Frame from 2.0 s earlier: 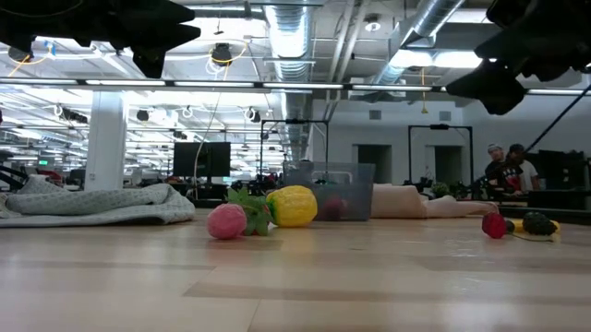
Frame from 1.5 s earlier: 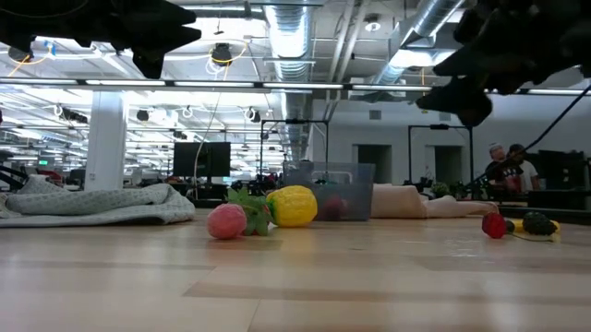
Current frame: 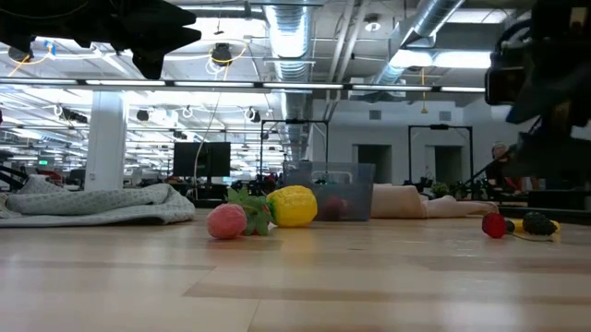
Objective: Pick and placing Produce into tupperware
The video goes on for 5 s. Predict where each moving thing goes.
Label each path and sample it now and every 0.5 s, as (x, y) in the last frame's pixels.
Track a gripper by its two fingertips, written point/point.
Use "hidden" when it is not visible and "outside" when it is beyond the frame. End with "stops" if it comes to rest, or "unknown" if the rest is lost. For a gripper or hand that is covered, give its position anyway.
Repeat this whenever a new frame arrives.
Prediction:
robot's right gripper: (509, 123)/(508, 176) (506, 122)/(510, 170) (518, 173)/(530, 193) (524, 211)/(537, 216) (489, 204)/(504, 211) (483, 206)/(499, 211) (483, 205)/(499, 211) (486, 202)/(503, 210) (493, 237)/(510, 235) (489, 234)/(503, 232) (459, 217)/(462, 217)

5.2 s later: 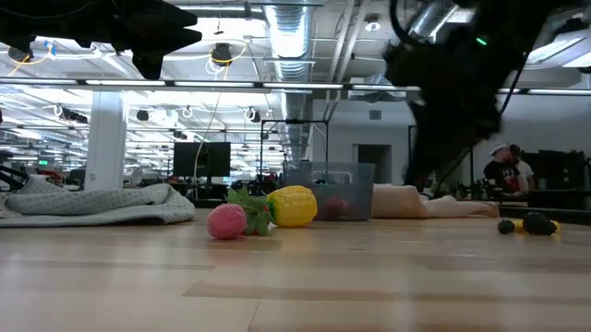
robot's left gripper: (202, 35)/(197, 22) (201, 35)/(197, 23) (201, 35)/(197, 23) (202, 42)/(200, 30) (200, 49)/(197, 38) (211, 77)/(209, 69) (228, 99)/(227, 89) (227, 112)/(220, 88) (210, 142)/(210, 120) (225, 174)/(224, 158) (240, 208)/(241, 198)
robot's right gripper: (407, 180)/(412, 181) (336, 141)/(341, 141) (318, 145)/(327, 148) (310, 122)/(322, 129) outside/(361, 15) outside outside/(479, 27) outside/(487, 34) (528, 1)/(487, 36) (528, 4)/(487, 38) (525, 15)/(485, 48)

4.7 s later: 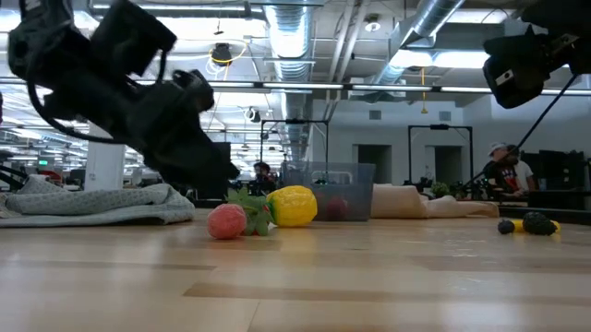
toy strawberry: (249, 210) (250, 211) (250, 211) (253, 209) (256, 200) (277, 171) (306, 156) (312, 180) (319, 205) stops
robot's left gripper: (236, 192)/(237, 178) (241, 207)/(242, 197) (241, 205)/(241, 200) (249, 192)/(249, 192) (257, 179)/(257, 179) (280, 149)/(280, 149) (314, 120)/(314, 120) (316, 131)/(316, 131) (311, 145)/(317, 140) (315, 140)/(317, 129) (281, 167)/(280, 162)
robot's right gripper: (526, 16)/(486, 48) (525, 15)/(485, 48) (525, 17)/(485, 49) (525, 18)/(485, 49) (525, 18)/(485, 50) (517, 22)/(480, 52) (517, 22)/(480, 52) (517, 27)/(480, 57) (517, 27)/(480, 57) (517, 28)/(481, 59) (513, 31)/(478, 60)

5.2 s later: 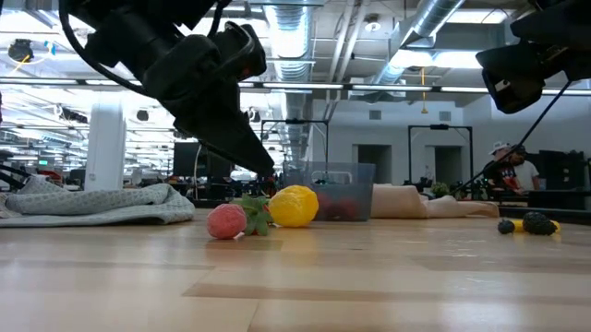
toy strawberry: (253, 217) (253, 217) (253, 217) (253, 217) (254, 217) (261, 217) (265, 217) (265, 217) (266, 217) (268, 217) (272, 218)
robot's left gripper: (271, 172)/(269, 166) (250, 185)/(250, 180) (247, 183)/(248, 178) (249, 195)/(251, 194) (247, 197)/(247, 195) (250, 193)/(250, 193) (267, 176)/(267, 176) (262, 182)/(263, 180) (266, 191)/(268, 186) (266, 191)/(267, 188) (267, 200)/(270, 198)

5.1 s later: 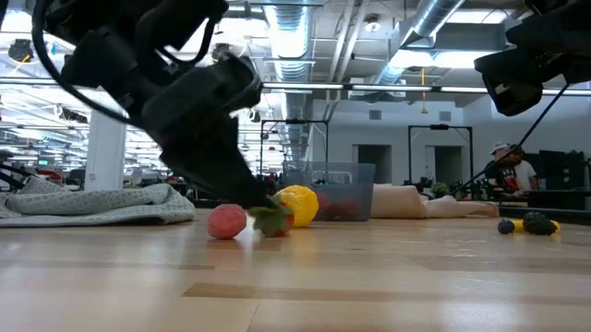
toy strawberry: (273, 219) (287, 218) (292, 219) (293, 219) (293, 219) (293, 219) (299, 219) (308, 219) (316, 219) stops
robot's left gripper: (265, 208)/(267, 206) (278, 194)/(278, 194) (287, 181)/(287, 181) (291, 176)/(291, 176) (285, 167)/(287, 166) (274, 170)/(271, 173) (281, 213)/(275, 227) (289, 198)/(285, 210) (299, 198)/(294, 211) (310, 198)/(307, 214) (320, 208)/(315, 222)
robot's right gripper: (507, 38)/(475, 66) (508, 42)/(476, 69) (506, 43)/(475, 70) (500, 20)/(471, 53) (485, 56)/(465, 82) (485, 59)/(465, 83) (483, 67)/(465, 88) stops

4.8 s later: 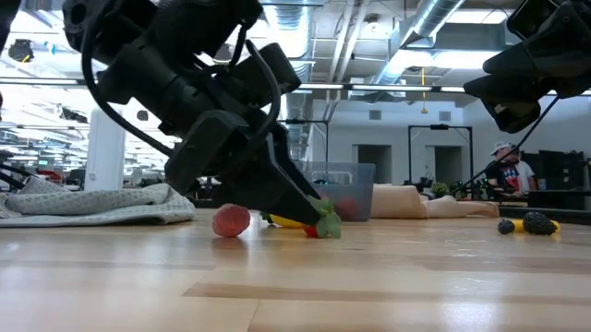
toy strawberry: (320, 219) (320, 219) (352, 218) (404, 217) (436, 216) (436, 215) (436, 215) (431, 215) (424, 215) (414, 213) (377, 212)
robot's left gripper: (320, 203)/(315, 218) (322, 214)/(316, 222) (328, 209)/(325, 212) (332, 205)/(332, 206) (349, 181)/(351, 180) (350, 125)/(347, 110) (276, 56)/(266, 34) (273, 65)/(265, 46) stops
robot's right gripper: (484, 68)/(466, 90) (484, 69)/(466, 90) (484, 69)/(466, 90) (480, 70)/(464, 91) (479, 70)/(463, 91) (464, 139)/(459, 153) (467, 148)/(463, 174) (429, 193)/(441, 214) (418, 210)/(435, 221) (413, 214)/(424, 219) (392, 200)/(397, 203)

